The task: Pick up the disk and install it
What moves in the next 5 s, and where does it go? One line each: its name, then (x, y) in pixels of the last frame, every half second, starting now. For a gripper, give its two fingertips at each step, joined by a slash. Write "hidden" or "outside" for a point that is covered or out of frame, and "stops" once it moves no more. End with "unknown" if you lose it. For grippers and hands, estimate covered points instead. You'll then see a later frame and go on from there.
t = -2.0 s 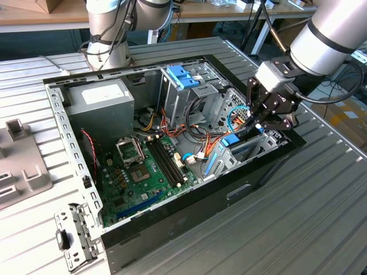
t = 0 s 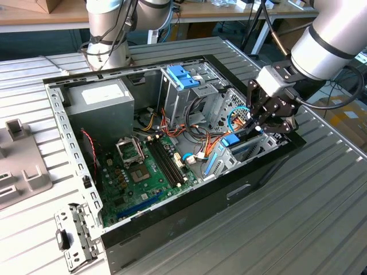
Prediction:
gripper: (250, 128)/(252, 131) (249, 126)/(253, 132) (251, 122)/(255, 129) (253, 119)/(258, 125) (256, 120)/(256, 121) (256, 120)/(256, 121) (258, 121)/(258, 121) stops

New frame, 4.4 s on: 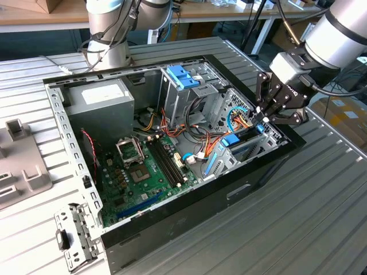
gripper: (258, 123)/(259, 123) (258, 123)/(258, 123) (256, 126)/(256, 127) (256, 128)/(256, 128) (257, 125)/(257, 125) (258, 121)/(258, 122) (261, 117)/(261, 117) (265, 112)/(265, 112) (266, 109)/(267, 109) stops

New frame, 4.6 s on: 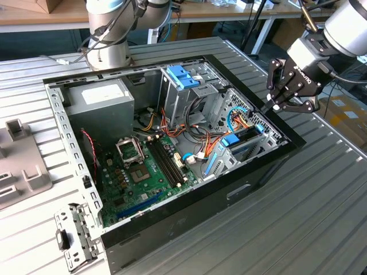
gripper: (266, 109)/(267, 109) (266, 109)/(267, 109) (265, 106)/(268, 112) (263, 104)/(270, 114) (262, 104)/(269, 114) (258, 105)/(265, 115) (254, 105)/(261, 115) (252, 106)/(259, 116) (249, 107)/(256, 117) stops

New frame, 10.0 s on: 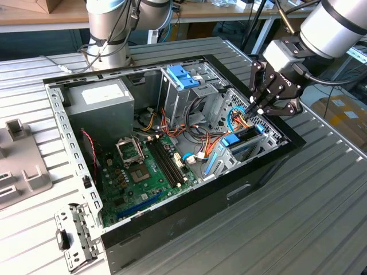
blue SATA data cable: (231, 115) (230, 116) (229, 117) stops
gripper: (250, 112)/(252, 114) (250, 112)/(252, 115) (248, 116)/(250, 118) (243, 119)/(245, 121) (240, 122)/(241, 124) (237, 124)/(238, 126) (238, 123)/(240, 126) (245, 120)/(247, 123) stops

